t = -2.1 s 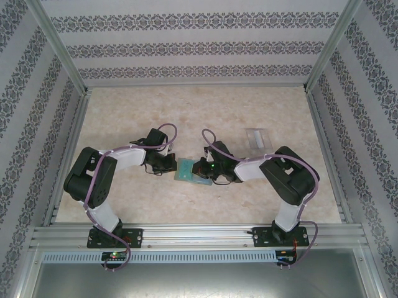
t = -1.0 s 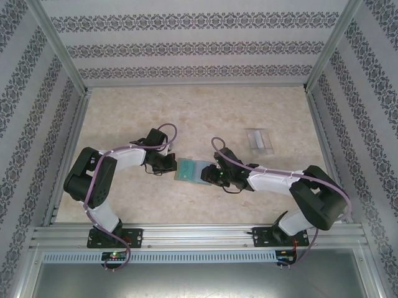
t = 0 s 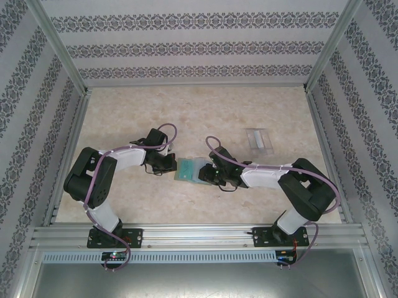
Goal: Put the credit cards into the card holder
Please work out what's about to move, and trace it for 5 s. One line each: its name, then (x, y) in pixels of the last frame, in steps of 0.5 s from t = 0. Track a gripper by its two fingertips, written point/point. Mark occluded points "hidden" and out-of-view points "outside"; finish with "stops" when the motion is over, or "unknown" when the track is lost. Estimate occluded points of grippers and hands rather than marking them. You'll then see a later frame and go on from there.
robot's right gripper: (201, 176)/(205, 177) (196, 173)/(202, 175) (190, 170)/(196, 171) (199, 169)/(207, 172) (203, 177)/(212, 180) (202, 174)/(210, 177) (204, 172)/(213, 175) (202, 171)/(209, 174) stops

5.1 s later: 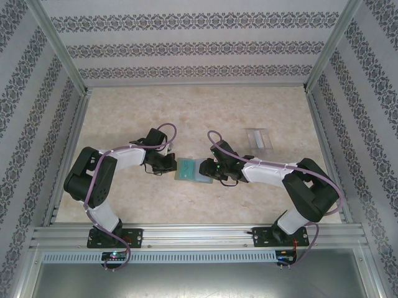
clear plastic card stand: (259, 142) (259, 142) (259, 142) (259, 142) (259, 142) (259, 142) (260, 142) (265, 141) (271, 140) stops
robot's left gripper: (176, 170)/(176, 170) (177, 170)/(177, 170) (175, 168)/(177, 166) (165, 159)/(169, 157) (165, 154)/(171, 152) (149, 152)/(168, 148) (139, 148)/(160, 145) (140, 150)/(160, 147) (141, 151)/(161, 148) (150, 144)/(168, 139) (176, 134)/(186, 135)
robot's right gripper: (201, 170)/(208, 172) (194, 166)/(201, 168) (186, 167)/(193, 170) (180, 164)/(187, 167) (214, 132)/(226, 135) (254, 131)/(269, 132) (253, 139)/(267, 136) (262, 135)/(271, 133) (264, 135)/(264, 135) (233, 122)/(234, 122) (198, 128)/(198, 128)

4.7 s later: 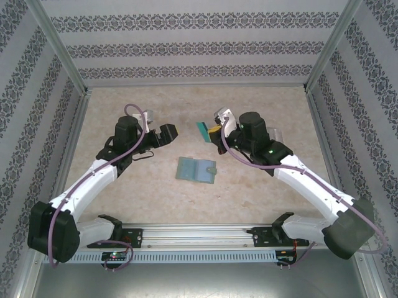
teal credit card: (204, 132) (196, 132) (188, 132) (185, 140) (189, 153) (192, 152) (193, 154) (193, 154) (195, 153) (202, 148) (208, 143)
robot's left gripper: (163, 135)/(178, 130) (176, 133)/(184, 137) (182, 136)/(184, 137) (181, 138)/(181, 138) (185, 156)/(185, 156) (188, 155)/(188, 155) (189, 155)/(189, 155) (188, 154)/(188, 155) (177, 138)/(192, 158) (178, 141)/(195, 140) (199, 148)/(207, 144)
robot's right gripper: (210, 132)/(210, 131) (192, 129)/(192, 129) (190, 132)/(190, 132) (203, 125)/(207, 128) (204, 136)/(206, 147) (197, 149)/(200, 159) (195, 145)/(195, 152) (192, 150)/(193, 153) (196, 150)/(196, 151) (207, 143)/(207, 143) (213, 137)/(213, 138)

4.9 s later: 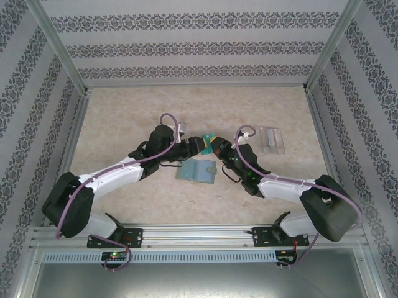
teal credit card: (208, 144) (209, 141) (209, 138) (209, 137) (207, 138) (204, 144) (203, 145) (196, 162) (198, 169) stops
robot's left gripper: (198, 150)/(207, 145) (201, 143)/(205, 140) (203, 139)/(204, 138) (201, 134)/(201, 134) (203, 137)/(203, 137) (199, 142)/(199, 141) (198, 144)/(198, 144) (179, 155)/(188, 151) (173, 167)/(184, 164) (174, 170)/(182, 168) (175, 170)/(180, 168)
robot's right gripper: (212, 139)/(212, 139) (213, 135)/(213, 135) (214, 133)/(214, 134) (217, 133)/(218, 135) (213, 139)/(215, 142) (211, 145)/(212, 147) (208, 147)/(208, 147) (200, 164)/(200, 164) (202, 168)/(202, 168) stops

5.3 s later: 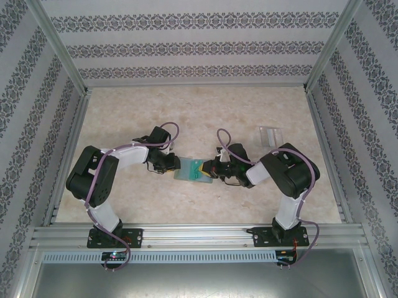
teal credit card: (197, 169) (193, 170) (190, 170) (186, 169) stops
robot's left gripper: (175, 170)/(179, 169) (175, 170)/(179, 169) (175, 170)/(178, 169) (175, 170)/(178, 169) (175, 170)/(178, 169) (175, 170)/(178, 169) (171, 160)/(180, 159) (173, 170)/(181, 168) (172, 171)/(181, 169) stops
robot's right gripper: (199, 169)/(200, 169) (196, 169)/(196, 169) (193, 169)/(194, 170) (188, 169)/(189, 170) (190, 168)/(193, 171) (193, 171)/(195, 172) (198, 163)/(203, 165) (202, 181)/(209, 184) (202, 182)/(208, 184) (203, 177)/(209, 180) (202, 179)/(207, 181)

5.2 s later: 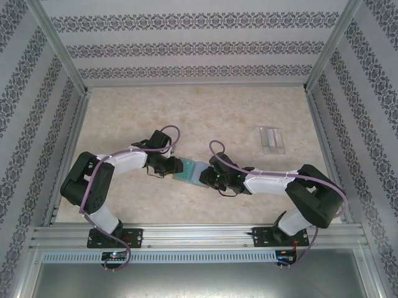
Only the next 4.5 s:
robot's left gripper: (175, 173)/(182, 171) (175, 173)/(182, 172) (175, 173)/(182, 171) (175, 173)/(182, 171) (176, 173)/(183, 172) (176, 173)/(183, 172) (174, 170)/(181, 169) (162, 168)/(171, 166) (164, 165)/(173, 165) (162, 161)/(181, 162)
robot's right gripper: (201, 178)/(205, 180) (200, 178)/(206, 181) (201, 178)/(205, 180) (199, 177)/(205, 179) (197, 174)/(202, 176) (195, 171)/(199, 173) (190, 166)/(195, 168) (181, 166)/(186, 168) (218, 129)/(229, 131) (261, 137)/(280, 138)

